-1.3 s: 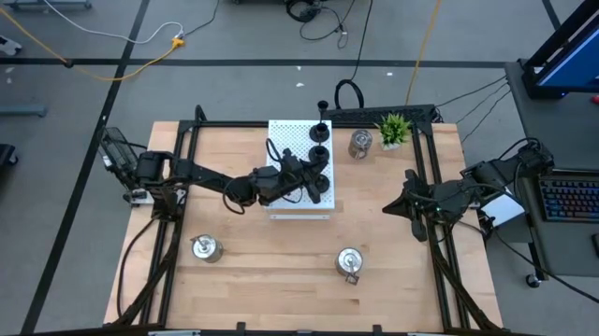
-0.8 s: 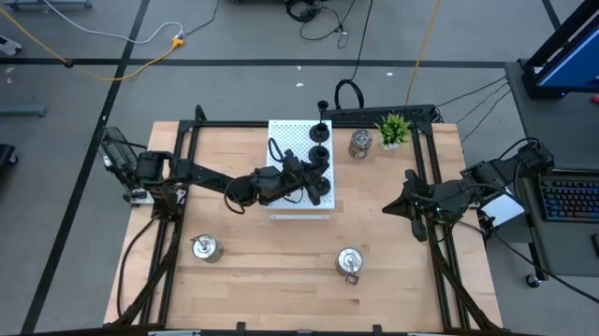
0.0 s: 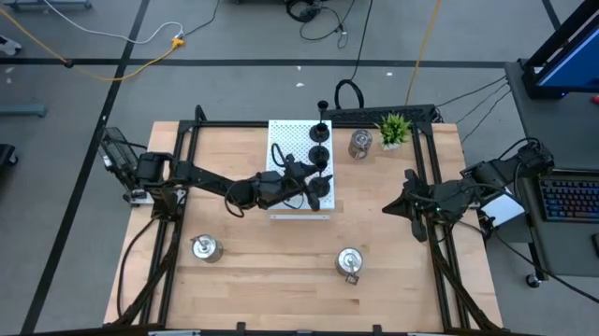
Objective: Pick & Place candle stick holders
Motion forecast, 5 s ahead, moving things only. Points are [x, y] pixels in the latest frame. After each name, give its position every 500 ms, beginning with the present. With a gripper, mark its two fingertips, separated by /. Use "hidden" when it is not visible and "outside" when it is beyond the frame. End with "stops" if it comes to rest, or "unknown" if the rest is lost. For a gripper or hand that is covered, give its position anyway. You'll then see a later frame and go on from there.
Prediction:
robot's left gripper: [326, 165]/[332, 175] [325, 167]/[332, 179] [316, 166]/[324, 178] [293, 169]/[301, 181] [272, 170]/[281, 181] [258, 164]/[267, 176] [257, 164]/[266, 176] [258, 164]/[266, 176] [258, 163]/[266, 175] [255, 152]/[265, 163] [255, 147]/[263, 158]
robot's right gripper: [383, 211]/[383, 211] [383, 211]/[383, 211] [384, 217]/[384, 213] [380, 200]/[381, 196] [364, 167]/[367, 161] [360, 142]/[368, 131] [362, 142]/[371, 128] [357, 135]/[367, 121] [356, 137]/[366, 122] stops

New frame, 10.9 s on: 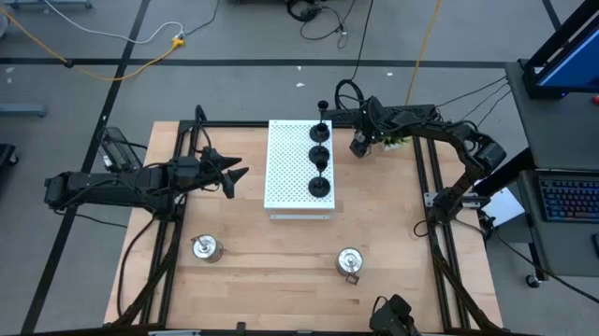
glass jar with metal lid: [362, 142] [362, 142] [360, 146] [364, 153] [366, 164] [367, 180] [364, 192] [353, 211] [341, 229] [323, 241] [294, 251]
robot's left gripper: [243, 159]/[249, 168] [243, 159]/[249, 168] [242, 160]/[249, 169] [242, 160]/[249, 169] [244, 160]/[250, 169] [248, 171]/[252, 178] [252, 178]/[253, 187] [253, 191]/[253, 199] [264, 217]/[260, 226] [268, 229]/[262, 242] [263, 242]/[257, 257]
robot's right gripper: [353, 144]/[365, 132] [353, 144]/[365, 132] [349, 148]/[360, 136] [352, 151]/[364, 138] [354, 163]/[367, 150] [356, 183]/[369, 169] [355, 196]/[366, 180] [345, 214]/[353, 197] [337, 236]/[340, 216] [321, 247]/[322, 225] [288, 259]/[290, 234]

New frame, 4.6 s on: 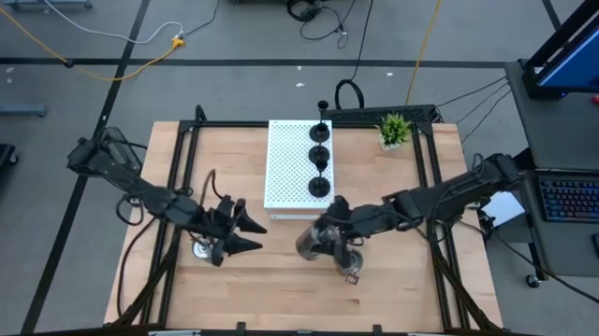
glass jar with metal lid: [314, 242] [287, 255] [278, 257] [278, 257] [278, 253] [280, 248] [280, 245] [278, 240] [276, 237] stops
robot's left gripper: [268, 233]/[263, 246] [262, 244]/[256, 260] [260, 246]/[255, 261] [263, 234]/[257, 258] [272, 228]/[267, 254] [281, 232]/[274, 258] [286, 235]/[279, 260] [292, 233]/[284, 258] [292, 228]/[287, 253] stops
robot's right gripper: [311, 249]/[313, 226] [281, 262]/[284, 237] [271, 264]/[276, 239] [272, 264]/[277, 239] [271, 259]/[277, 235] [270, 255]/[277, 231] [266, 249]/[272, 226] [263, 245]/[270, 222] stops

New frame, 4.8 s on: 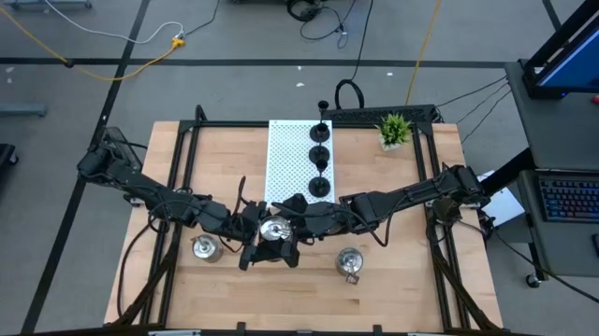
glass jar with metal lid: [274, 236] [274, 236] [274, 237] [273, 237] [262, 213] [255, 186] [263, 148] [273, 135] [283, 128] [287, 125] [288, 126]
robot's left gripper: [292, 229]/[287, 252] [291, 231]/[286, 254] [289, 234]/[285, 256] [288, 235]/[284, 257] [277, 216]/[275, 239] [264, 175]/[269, 197] [270, 138]/[279, 158] [284, 113]/[295, 129] [291, 115]/[302, 131] stops
robot's right gripper: [260, 243]/[267, 221] [260, 243]/[267, 220] [259, 240]/[267, 218] [256, 239]/[263, 217] [259, 248]/[263, 221] [284, 243]/[292, 214] [323, 240]/[330, 212] [345, 228]/[349, 205] [360, 223]/[363, 200] [360, 205]/[365, 183] [370, 188]/[378, 166]

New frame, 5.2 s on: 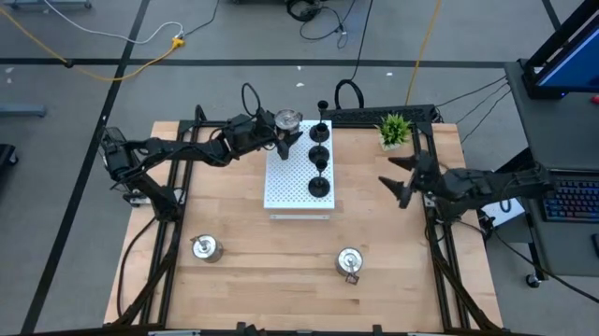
robot's left gripper: [291, 116]/[302, 131] [292, 117]/[303, 133] [293, 119]/[303, 134] [292, 118]/[303, 133] [292, 119]/[304, 133] [294, 120]/[305, 136] [291, 117]/[303, 134] [282, 111]/[295, 129] [270, 125]/[277, 146] [257, 173]/[252, 195] [252, 201]/[244, 216]
robot's right gripper: [378, 177]/[388, 159] [381, 194]/[385, 174] [372, 201]/[373, 183] [374, 199]/[374, 181] [374, 199]/[374, 181] [374, 199]/[374, 181] [374, 203]/[373, 184] [375, 203]/[373, 183] [375, 208]/[373, 187] stops

